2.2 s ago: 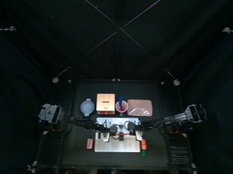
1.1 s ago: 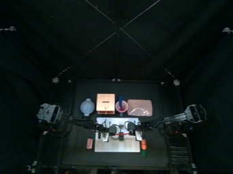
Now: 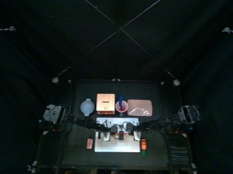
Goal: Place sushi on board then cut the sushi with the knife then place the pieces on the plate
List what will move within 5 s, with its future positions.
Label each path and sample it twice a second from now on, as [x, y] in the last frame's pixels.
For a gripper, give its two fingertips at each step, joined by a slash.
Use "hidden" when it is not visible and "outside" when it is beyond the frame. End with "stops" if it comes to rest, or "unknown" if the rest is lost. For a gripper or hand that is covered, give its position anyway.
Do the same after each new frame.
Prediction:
red knife: [124, 134] [124, 131] [124, 133] [124, 137] [124, 137] [124, 136] [124, 136] [124, 137] [123, 137] [123, 139] [123, 140]
left gripper: [116, 134]/[116, 133] [116, 132]/[116, 131] [115, 133]/[115, 131] [115, 137]/[115, 136] [115, 137]/[115, 136] [115, 137]/[115, 135] [115, 137]/[115, 135] [115, 137]/[115, 135] [115, 137]/[115, 136] [115, 139]/[115, 137] [114, 139]/[114, 138]
right gripper: [129, 135]/[129, 133] [129, 133]/[129, 131] [129, 133]/[129, 131] [129, 137]/[129, 136] [129, 137]/[129, 136] [129, 137]/[129, 135] [129, 137]/[129, 135] [129, 138]/[129, 136] [128, 138]/[128, 136] [128, 140]/[128, 138] [128, 141]/[128, 140]

